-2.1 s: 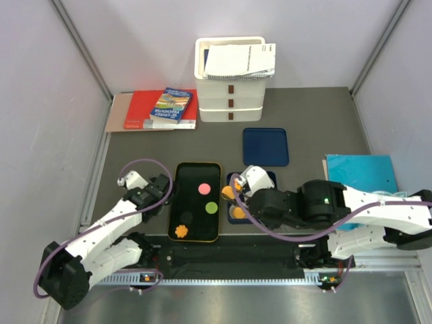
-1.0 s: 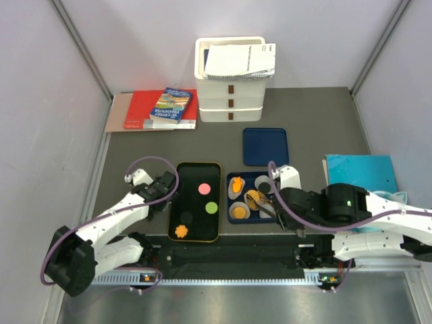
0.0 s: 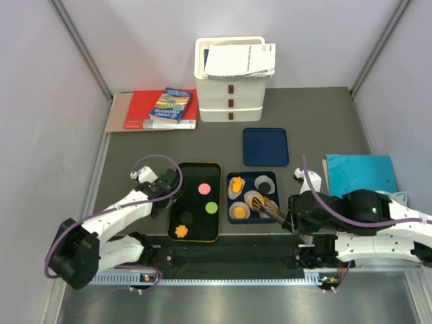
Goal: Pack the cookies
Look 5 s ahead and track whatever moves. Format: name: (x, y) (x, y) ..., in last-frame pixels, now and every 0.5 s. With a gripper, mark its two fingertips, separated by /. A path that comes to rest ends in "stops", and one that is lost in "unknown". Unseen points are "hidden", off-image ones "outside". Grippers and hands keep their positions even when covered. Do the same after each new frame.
black gold-rimmed tray: (195, 201) (195, 201) (203, 201) (203, 201) (203, 201) (202, 201) (197, 200) (193, 201) (187, 203) stops
blue cookie tin: (252, 197) (252, 197) (254, 198) (254, 198) (254, 198) (252, 198) (248, 196) (243, 190) (236, 182) stops
metal tongs: (279, 217) (272, 205) (271, 198) (272, 198) (273, 199) (275, 201) (275, 202) (275, 202) (273, 203) (267, 204) (265, 203)
round orange cookie: (259, 202) (255, 187) (256, 181) (257, 180) (259, 181) (262, 182) (263, 182) (263, 183) (260, 185) (252, 186) (250, 183)
robot's left gripper: (156, 209)/(173, 194) (168, 203)/(187, 192) (193, 182)/(210, 177) (210, 179)/(222, 178) (220, 181)/(232, 183) (227, 182)/(231, 183) (226, 179)/(227, 179) (220, 175)/(221, 175) (207, 168)/(208, 168) (196, 174)/(211, 172) (191, 175)/(210, 171)
robot's right gripper: (284, 224)/(291, 223) (279, 212)/(286, 211) (277, 207)/(284, 205) (278, 207)/(285, 204) (281, 209)/(288, 206) (284, 210)/(291, 207) (285, 210)/(292, 207) (285, 210)/(292, 207) (283, 211)/(290, 208) (273, 211)/(279, 208) (269, 207)/(276, 204)

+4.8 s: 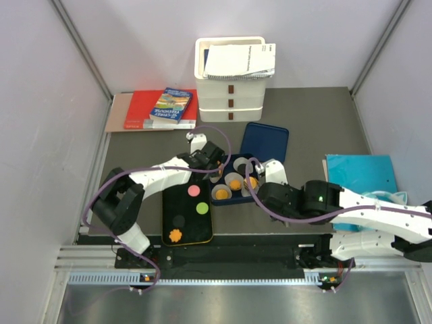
metal tongs: (265, 202) (264, 203) (263, 203) (263, 202) (263, 185) (274, 168) (285, 159) (301, 166) (299, 176) stops
robot's left gripper: (192, 174)/(211, 171) (189, 175)/(210, 171) (188, 176)/(209, 173) (188, 177)/(209, 173) (187, 176)/(208, 171) (175, 171)/(196, 162) (161, 182)/(183, 172) (157, 189)/(179, 179) (161, 193)/(183, 184) (164, 193)/(185, 185) (165, 194)/(186, 185)
robot's right gripper: (270, 207)/(276, 204) (269, 207)/(276, 204) (267, 208)/(275, 204) (265, 208)/(276, 202) (271, 197)/(283, 192) (284, 175)/(297, 176) (285, 164)/(297, 166) (302, 170)/(312, 175) (298, 169)/(312, 176) (293, 161)/(302, 165) (276, 155)/(283, 158)

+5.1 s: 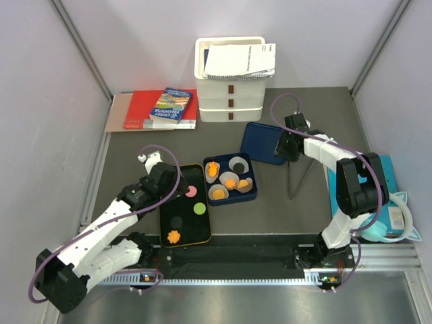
blue tin lid: (265, 143) (264, 143) (263, 143) (263, 143) (263, 143) (264, 143) (269, 141) (270, 138) (270, 141) (261, 151) (254, 154)
robot's left gripper: (165, 194)/(186, 185) (164, 194)/(185, 186) (162, 194)/(184, 186) (162, 192)/(183, 183) (162, 192)/(183, 184) (162, 192)/(183, 184) (162, 192)/(184, 184) (164, 190)/(185, 182) (181, 172)/(201, 164) (213, 154)/(230, 148) (232, 157)/(244, 151)
robot's right gripper: (276, 156)/(284, 159) (277, 158)/(286, 160) (282, 157)/(283, 157) (287, 149)/(288, 150) (283, 159)/(286, 160) (283, 156)/(283, 156) (288, 159)/(288, 159) (295, 145)/(295, 145) (295, 151)/(295, 151) (289, 161)/(289, 161) (280, 163)/(280, 163)

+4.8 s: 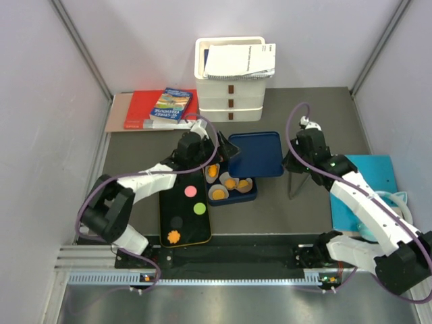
blue tin lid: (256, 155) (252, 154) (247, 152) (240, 143) (228, 143) (221, 158) (219, 166) (220, 166) (222, 167) (229, 153) (246, 141)
robot's left gripper: (224, 155)/(240, 150) (238, 149)/(242, 146) (238, 146)/(239, 145) (225, 129)/(226, 128) (212, 137)/(215, 139) (219, 159)/(220, 161) (229, 167)/(229, 168) (230, 169)/(230, 170) (228, 168)/(229, 169) (219, 159)/(227, 171) (185, 161)/(204, 169)
robot's right gripper: (283, 162)/(283, 162) (280, 163)/(280, 163) (278, 164)/(280, 164) (270, 151)/(292, 155) (263, 143)/(280, 150) (247, 146)/(262, 153) (240, 152)/(254, 157) (233, 156)/(242, 159) (230, 155)/(231, 156) (242, 143)/(243, 144) (254, 133)/(254, 133)

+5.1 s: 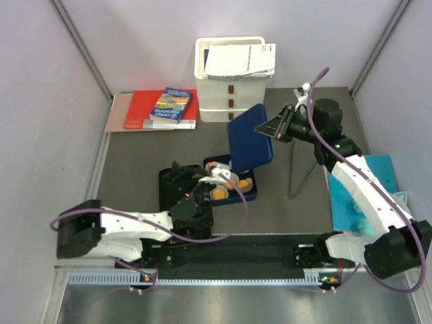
blue cookie tin: (230, 179) (230, 179) (230, 179) (230, 179) (230, 179) (230, 179) (230, 180) (230, 180) (230, 180) (232, 179) (239, 179)
blue tin lid: (250, 138) (248, 135) (241, 152) (233, 159) (232, 164) (232, 169) (234, 172) (234, 178) (234, 176) (235, 176) (243, 176)
robot's left gripper: (176, 161)/(199, 167) (168, 157)/(196, 158) (175, 154)/(196, 147) (185, 163)/(201, 155) (186, 169)/(202, 160) (189, 171)/(203, 163) (191, 170)/(204, 163) (192, 170)/(205, 164) stops
robot's right gripper: (256, 129)/(257, 129) (257, 128)/(258, 128) (250, 143)/(251, 143) (244, 149)/(244, 149) (244, 156)/(244, 157) (245, 162)/(245, 162) (246, 161)/(246, 162) (247, 167)/(247, 168) (248, 168)/(248, 170) (249, 170)/(252, 172) (252, 165)/(259, 168)

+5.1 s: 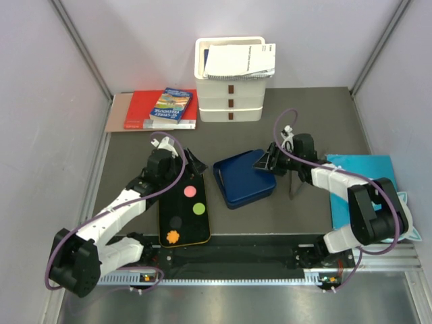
robot's left gripper: (193, 173)/(207, 166) (194, 175)/(208, 169) (202, 177)/(216, 172) (206, 175)/(220, 170) (208, 177)/(222, 171) (210, 175)/(223, 169) (206, 171)/(220, 166) (202, 169)/(215, 165) (205, 171)/(206, 170) (206, 173)/(206, 173) (207, 175)/(207, 175)
robot's right gripper: (254, 166)/(262, 169) (254, 171)/(263, 173) (259, 165)/(270, 167) (270, 165)/(276, 166) (271, 167)/(274, 167) (270, 168)/(273, 168) (271, 168)/(275, 168) (281, 168)/(281, 168) (284, 179)/(284, 179) (277, 188)/(277, 188) (275, 182)/(275, 182)

